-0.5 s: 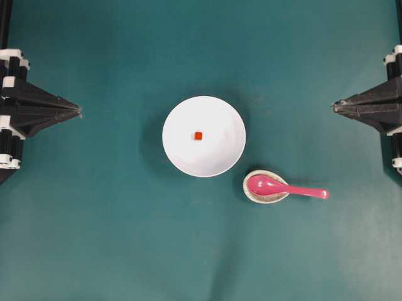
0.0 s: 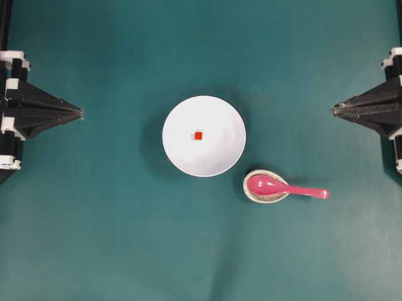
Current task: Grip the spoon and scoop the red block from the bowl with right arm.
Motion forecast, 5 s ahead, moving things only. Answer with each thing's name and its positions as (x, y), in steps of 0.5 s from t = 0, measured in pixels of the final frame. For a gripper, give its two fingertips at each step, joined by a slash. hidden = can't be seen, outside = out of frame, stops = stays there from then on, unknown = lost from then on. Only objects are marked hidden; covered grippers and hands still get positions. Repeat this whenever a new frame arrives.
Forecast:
pink spoon: (283, 188) (283, 188) (283, 188) (283, 188) (283, 188) (282, 186) (282, 187) (278, 177) (264, 152) (236, 129) (222, 139)
robot's left gripper: (70, 111)/(70, 117) (67, 110)/(66, 116) (63, 108)/(62, 114) (64, 109)/(63, 115) (64, 109)/(64, 116) (64, 109)/(64, 116) (64, 109)/(64, 116) (65, 110)/(65, 116) (66, 111)/(65, 117) (66, 111)/(66, 117) (69, 114)/(69, 120)
robot's right gripper: (341, 122)/(338, 104) (316, 172)/(307, 131) (299, 198)/(294, 164) (310, 208)/(309, 174) (305, 210)/(306, 178) (308, 201)/(309, 175) (308, 200)/(308, 178) (309, 192)/(309, 168) (298, 165)/(297, 140) (271, 129)/(272, 108) (243, 140)/(248, 123)

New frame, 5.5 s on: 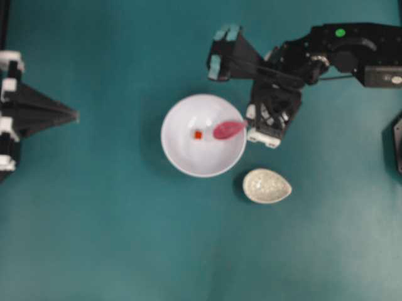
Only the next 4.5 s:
pink spoon: (232, 129) (221, 133) (207, 133) (207, 135) (207, 138) (219, 134) (219, 123) (213, 110) (213, 107) (212, 105)
red block: (199, 135) (199, 135) (185, 134) (187, 136) (188, 137) (202, 133) (198, 121) (193, 108) (194, 105) (194, 103)
robot's right gripper: (247, 133)/(252, 112) (235, 139)/(240, 119) (224, 141)/(228, 120) (216, 138)/(221, 117) (224, 146)/(228, 125) (248, 146)/(251, 125) (247, 135)/(249, 111) (247, 123)/(249, 97) (247, 123)/(249, 97) unknown

